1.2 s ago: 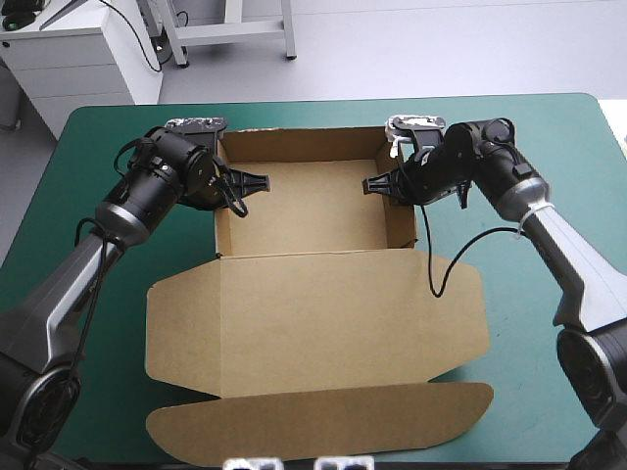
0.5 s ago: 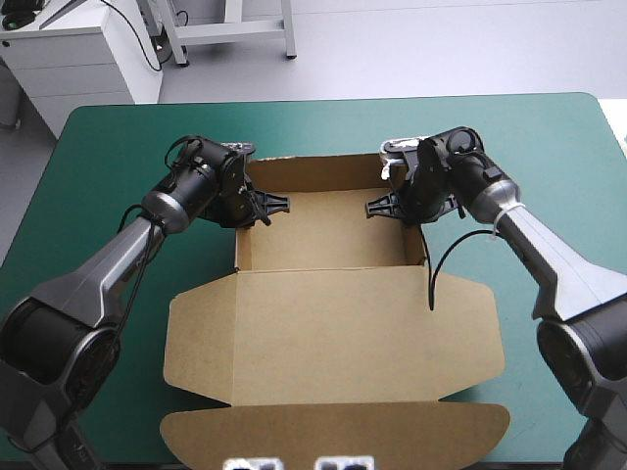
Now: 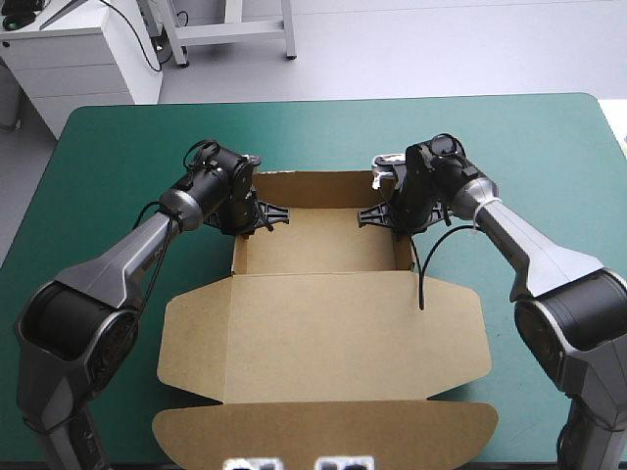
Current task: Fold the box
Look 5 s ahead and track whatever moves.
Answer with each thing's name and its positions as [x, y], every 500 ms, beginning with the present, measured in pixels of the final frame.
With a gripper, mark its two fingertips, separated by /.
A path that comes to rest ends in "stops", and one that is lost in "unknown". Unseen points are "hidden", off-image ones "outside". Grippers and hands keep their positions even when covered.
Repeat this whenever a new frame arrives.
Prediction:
brown cardboard box: [324, 330] [324, 333] [327, 333] [328, 333] [328, 333] [328, 333] [328, 333] [342, 329] [426, 301] [538, 276] [546, 280]
left gripper: [238, 237]/[248, 237] [241, 237]/[254, 238] [233, 233]/[263, 239] [217, 195]/[256, 202] [180, 148]/[221, 151] [112, 185]/[152, 180] [104, 317]/[141, 312] [107, 377]/[143, 372] [109, 380]/[146, 375] stops
right gripper: [397, 239]/[408, 238] [394, 246]/[412, 243] [392, 234]/[420, 231] [398, 215]/[434, 212] [405, 200]/[444, 197] [396, 212]/[431, 209] [393, 230]/[420, 227] [416, 229]/[425, 227] [452, 209]/[461, 207] outside outside

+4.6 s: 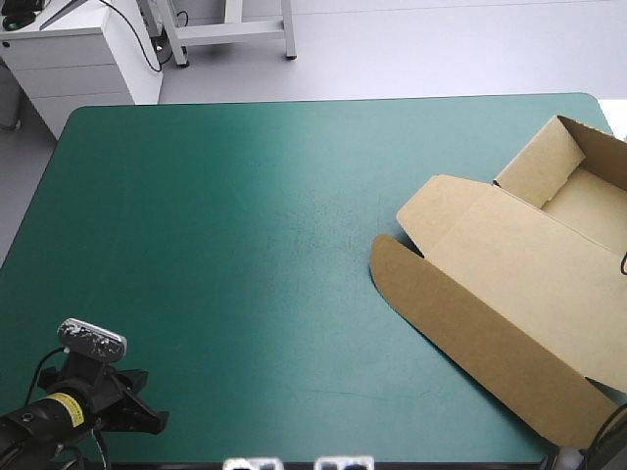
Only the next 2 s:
left gripper: [109, 380]/[147, 376] [109, 380]/[147, 376] [105, 379]/[143, 375] [105, 371]/[143, 367] [107, 365]/[144, 361]
right gripper: outside outside [602, 237]/[625, 235] [550, 300]/[589, 298] [522, 370]/[560, 370]

